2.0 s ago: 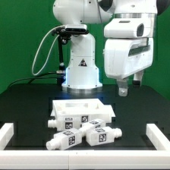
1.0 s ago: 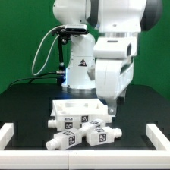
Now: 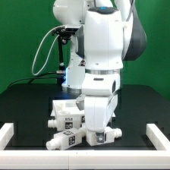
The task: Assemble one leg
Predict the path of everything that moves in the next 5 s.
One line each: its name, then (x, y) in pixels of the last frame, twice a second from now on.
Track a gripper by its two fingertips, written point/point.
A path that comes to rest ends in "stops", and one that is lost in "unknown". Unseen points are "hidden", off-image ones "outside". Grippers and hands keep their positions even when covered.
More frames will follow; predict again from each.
white table leg with tags: (103, 136) (103, 135) (107, 129) (120, 112) (124, 112) (136, 111) (140, 114) (141, 116) stops
gripper: (101, 139)/(106, 129) (102, 139)/(105, 133) (113, 132)/(114, 127) (126, 114)/(129, 110) (132, 114)/(135, 111) (145, 112)/(149, 109) (145, 117)/(148, 113) (139, 109)/(145, 103) (124, 103)/(130, 98) (115, 114)/(119, 108) (104, 125)/(109, 116)

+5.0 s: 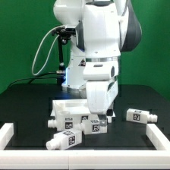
white table leg with tags: (93, 126) (93, 126) (93, 126) (100, 116) (104, 109) (114, 104) (126, 99) (128, 100) (129, 108) stops
gripper: (104, 125)/(109, 116) (93, 130)/(97, 121) (92, 133)/(95, 125) (99, 123)/(101, 119) (105, 110)/(108, 107) (123, 103)/(125, 101) (126, 102)/(128, 100) (129, 102)/(131, 100) (130, 111)/(132, 108) (128, 110)/(133, 104) (111, 94)/(116, 89)

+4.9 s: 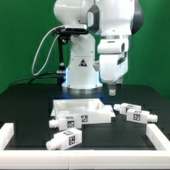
white table leg with tags: (65, 139) (65, 139) (65, 139) (65, 139) (65, 139) (65, 139) (65, 139) (64, 139) (63, 139) (51, 140) (38, 140)
gripper: (115, 94)/(120, 90) (114, 90)/(118, 85) (105, 95)/(106, 89) (104, 99)/(103, 93) (94, 110)/(89, 102) (92, 111)/(88, 103) (86, 131)/(82, 120) (73, 137)/(70, 125) (67, 145)/(65, 133) (63, 142)/(61, 137) (38, 145)/(39, 139)

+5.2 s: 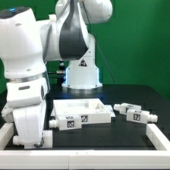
gripper: (38, 145)/(39, 139) (38, 130)/(43, 119) (43, 112)/(46, 104) (32, 107)/(39, 100) (31, 102)/(47, 96) (29, 97)/(52, 94) (30, 97)/(53, 95) (41, 109)/(63, 107) (48, 113)/(70, 111) (48, 116)/(65, 114) (56, 115)/(58, 115)

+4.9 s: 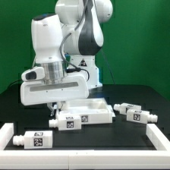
white square tabletop: (83, 111) (86, 103) (95, 100) (107, 106) (117, 108) (127, 114) (122, 124) (121, 129) (127, 132) (131, 133) (126, 134)
gripper: (56, 115)/(58, 115) (58, 112)/(59, 112) (67, 102)/(69, 102) (78, 114)/(80, 114) (83, 115)/(85, 115) (96, 124)/(98, 123) (86, 132)/(88, 131) (83, 136)/(86, 136) (88, 144)/(90, 144) (97, 145)/(100, 144) (81, 145)/(84, 145)

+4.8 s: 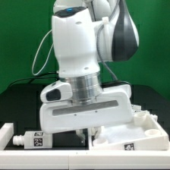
white square tabletop: (126, 133) (125, 136) (124, 138) (124, 140) stops
gripper: (89, 145)/(91, 145) (80, 146)/(83, 145) (86, 146)/(88, 146) (81, 147)/(94, 146) (72, 137)/(100, 133) (78, 124)/(105, 118) (82, 116)/(103, 110) (80, 114)/(94, 110) (67, 113)/(79, 109) (62, 116)/(66, 112) (53, 122)/(57, 118)

